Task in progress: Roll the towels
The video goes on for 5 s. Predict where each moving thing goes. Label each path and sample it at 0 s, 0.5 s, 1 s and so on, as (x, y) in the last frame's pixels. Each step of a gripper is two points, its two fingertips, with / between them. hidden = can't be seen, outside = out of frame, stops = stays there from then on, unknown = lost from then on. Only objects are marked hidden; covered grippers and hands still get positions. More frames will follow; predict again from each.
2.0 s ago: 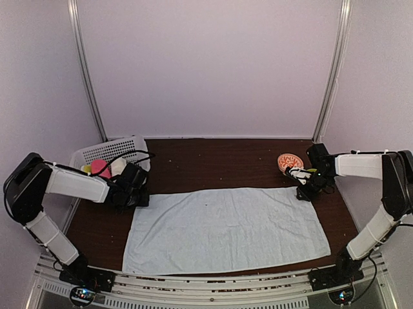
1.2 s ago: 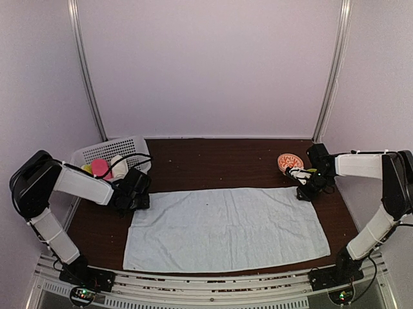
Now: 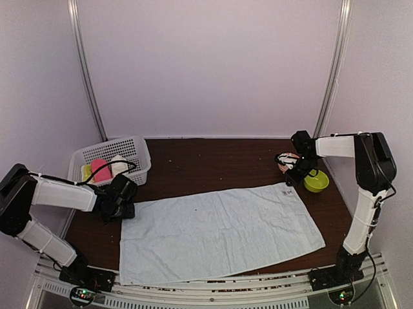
robot's left gripper: (120, 211)/(130, 209) (118, 208)/(129, 206) (119, 206)/(128, 204) (125, 202)/(130, 201) (126, 201)/(126, 201) (124, 204)/(130, 203) (126, 201)/(131, 200) (123, 204)/(129, 204) (125, 203)/(132, 202) (129, 203)/(131, 203) (125, 198)/(125, 198)

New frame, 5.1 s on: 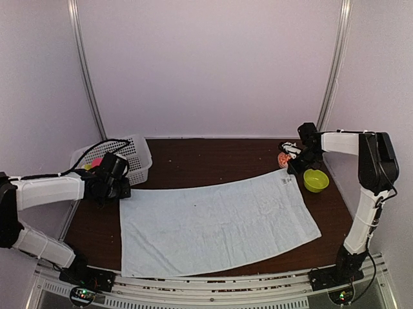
light blue towel: (216, 225) (217, 221) (217, 223) (218, 223) (218, 225) (220, 227) (220, 227) (220, 227) (220, 227) (216, 219) (213, 214)
robot's left gripper: (122, 189)/(122, 189) (119, 187)/(119, 187) (124, 208)/(129, 207) (149, 233)/(149, 233) (149, 267)/(149, 267) (145, 240)/(152, 241) (126, 208)/(133, 207) (130, 205)/(135, 205) (132, 206)/(136, 206) (125, 189)/(125, 189) (117, 179)/(117, 179)
robot's right gripper: (289, 172)/(290, 171) (292, 165)/(293, 164) (292, 172)/(293, 171) (293, 172)/(294, 172) (294, 172)/(295, 172) (297, 175)/(297, 175) (296, 176)/(296, 175) (295, 176)/(295, 176) (294, 177)/(295, 177) (293, 164)/(294, 163) (293, 161)/(293, 161)

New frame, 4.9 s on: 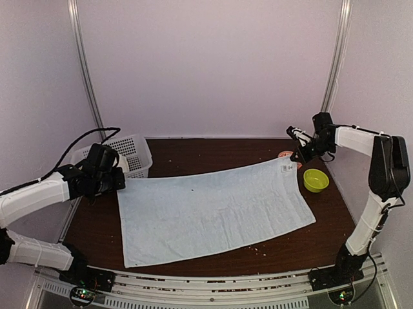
light blue towel: (213, 212) (213, 221) (214, 227) (215, 228) (216, 229) (217, 230) (218, 231) (219, 232) stops
robot's left gripper: (117, 178)/(117, 178) (119, 196)/(119, 196) (116, 218)/(117, 218) (120, 230)/(120, 230) (122, 233)/(122, 233) (122, 238)/(122, 238) (123, 241)/(123, 241) (124, 246)/(125, 246) (125, 246)/(125, 246) (126, 253)/(127, 254) (130, 230)/(135, 233)
robot's right gripper: (292, 159)/(292, 158) (301, 176)/(301, 175) (304, 191)/(304, 190) (307, 195)/(307, 194) (310, 200)/(310, 199) (315, 205)/(315, 205) (317, 209)/(317, 208) (318, 217)/(318, 216) (320, 214)/(320, 213) (320, 220)/(321, 217) (324, 212)/(326, 200)

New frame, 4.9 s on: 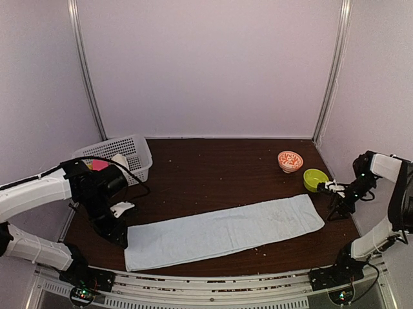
light blue towel: (221, 232) (221, 232) (220, 232) (213, 226) (211, 224) (211, 224) (211, 223) (219, 217) (216, 216) (205, 220) (202, 221)
robot's left gripper: (120, 244)/(126, 247) (146, 223)/(147, 223) (134, 231)/(134, 231) (125, 225)/(125, 225) (124, 213)/(133, 214) (126, 218)/(134, 219) (125, 217)/(134, 218) (124, 221)/(132, 222) (128, 229)/(135, 230) (120, 230)/(127, 231) (119, 239)/(122, 239)
robot's right gripper: (328, 220)/(329, 208) (301, 199)/(305, 192) (291, 200)/(295, 194) (280, 178)/(286, 172) (292, 190)/(300, 184) (294, 200)/(301, 194) (294, 202)/(296, 200) (303, 174)/(303, 174) (287, 175)/(287, 175) (250, 186)/(250, 186) (236, 188)/(236, 188)

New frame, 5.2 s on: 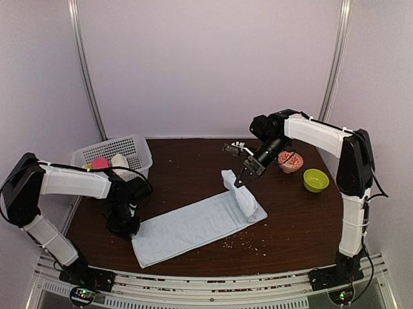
light blue towel: (203, 221) (198, 221) (190, 224) (187, 225) (185, 226) (182, 227) (180, 227) (178, 228) (177, 230) (188, 223) (198, 217)
robot's left gripper: (128, 238)/(130, 239) (145, 227)/(146, 227) (124, 221)/(131, 222) (116, 219)/(123, 221) (111, 220)/(118, 221) (107, 217)/(114, 218) (106, 216)/(113, 217) (104, 215)/(111, 216) (102, 215)/(109, 216) (103, 214)/(109, 215) (108, 212)/(114, 213)
robot's right gripper: (237, 186)/(237, 186) (240, 177)/(240, 177) (201, 186)/(201, 186) (171, 211)/(171, 211) (153, 216)/(154, 216) (139, 235)/(140, 235) (138, 233)/(138, 233) (140, 201)/(140, 202) (143, 226)/(143, 226) (155, 205)/(155, 205) (237, 160)/(237, 161)

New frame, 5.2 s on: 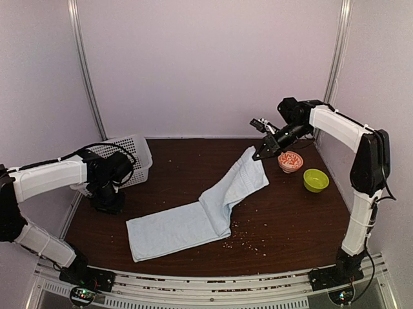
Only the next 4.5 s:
light blue towel: (202, 214) (214, 209) (201, 217) (194, 220) (186, 223) (178, 227) (172, 230) stops
robot's left gripper: (110, 212)/(116, 213) (113, 211)/(118, 212) (112, 212)/(118, 213) (117, 228)/(118, 228) (123, 230)/(124, 231) (124, 231)/(125, 231) (114, 216)/(115, 216) (120, 206)/(121, 206) (153, 231)/(153, 231) (143, 247)/(146, 248)
robot's right gripper: (255, 159)/(255, 159) (274, 147)/(275, 147) (229, 183)/(229, 183) (183, 201)/(183, 201) (162, 218)/(163, 218) (144, 222)/(145, 222) (125, 232)/(130, 234) (145, 207)/(150, 209) (199, 190)/(203, 188) (200, 201)/(203, 198)

